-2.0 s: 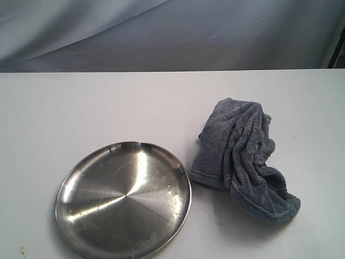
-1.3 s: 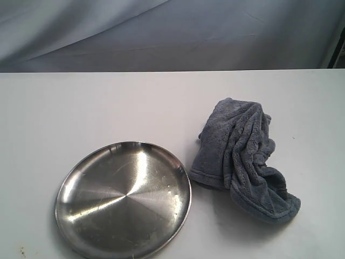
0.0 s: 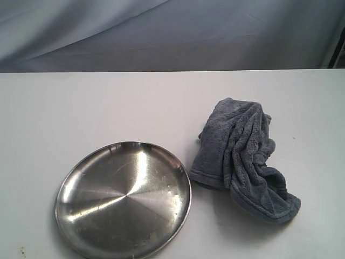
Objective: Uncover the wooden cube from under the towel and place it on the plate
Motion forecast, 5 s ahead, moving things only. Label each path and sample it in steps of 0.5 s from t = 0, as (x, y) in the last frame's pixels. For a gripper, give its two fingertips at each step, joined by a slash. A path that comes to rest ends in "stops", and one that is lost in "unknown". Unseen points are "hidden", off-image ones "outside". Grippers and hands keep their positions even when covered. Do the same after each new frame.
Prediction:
robot's right gripper: outside outside (294, 130)/(294, 130) (284, 133)/(284, 133) (255, 129)/(255, 129) (228, 94)/(228, 94) (271, 79)/(271, 79) (280, 108)/(280, 108) (209, 94)/(209, 94) (222, 72)/(222, 72) (284, 91)/(284, 91)

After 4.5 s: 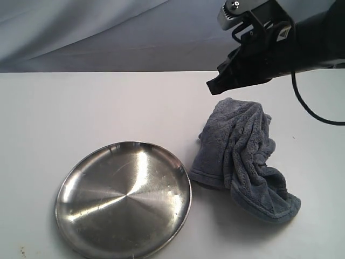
gray towel: (244, 160) (244, 160) (243, 159) (243, 158) (242, 158) (247, 156) (252, 155) (258, 145) (258, 136) (236, 126) (223, 106)
robot's right gripper: (222, 72)/(222, 72) (284, 91)/(284, 91) (251, 117)/(267, 107) (228, 122)/(270, 102) (221, 122)/(253, 117) (227, 119)/(248, 115) (242, 103)/(245, 101) (249, 77)/(252, 76) (236, 74)/(239, 73) (218, 66)/(221, 66) (207, 39)/(209, 37)

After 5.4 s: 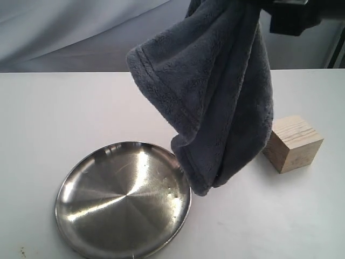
gray towel: (212, 90) (239, 107) (259, 124) (272, 141) (285, 156) (289, 168) (289, 189) (278, 212) (270, 220) stops
robot's right gripper: outside outside outside outside outside outside outside (276, 216)/(278, 213) (258, 218)/(260, 215) (241, 245)/(270, 200) (236, 239)/(265, 195)

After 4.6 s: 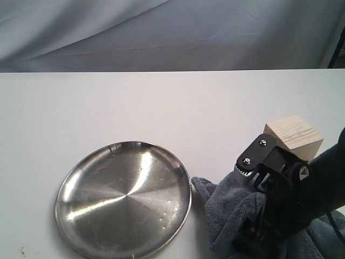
wooden cube: (291, 144) (291, 144) (291, 144) (291, 144) (291, 144) (291, 144) (291, 144) (289, 145) (285, 147) stops
robot's right gripper: (238, 247)/(269, 203) (238, 231)/(271, 191) (226, 177)/(265, 144) (219, 112)/(245, 88) (287, 90)/(287, 90) (285, 93)/(294, 89) (263, 121)/(309, 98) (261, 132)/(305, 111) (274, 129)/(321, 116) (267, 124)/(313, 115) (269, 115)/(319, 113)

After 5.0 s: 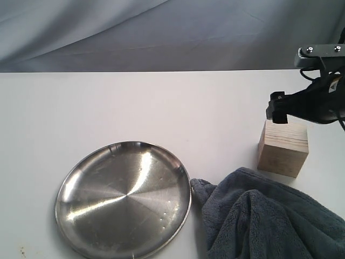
wooden cube: (283, 148) (283, 148) (274, 147) (272, 146) (273, 145) (274, 143) (282, 138) (283, 138) (239, 133) (198, 141) (160, 156)
robot's right gripper: (269, 115)/(319, 113) (258, 128)/(308, 138) (248, 127)/(295, 140) (246, 134)/(292, 146) (251, 136)/(293, 142) (251, 137)/(294, 140) (257, 130)/(298, 126) (259, 131)/(299, 123) (224, 127)/(256, 117) (169, 145)/(195, 119) (142, 155)/(172, 133)

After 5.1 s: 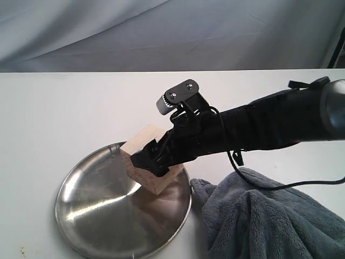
wooden cube: (152, 159) (133, 178) (133, 178) (134, 178) stops
robot's right gripper: (134, 161)/(162, 139) (117, 186)/(142, 157) (117, 186)/(142, 156) (113, 189)/(142, 152) (125, 136)/(159, 98) (243, 49)/(303, 8) outside outside outside outside outside

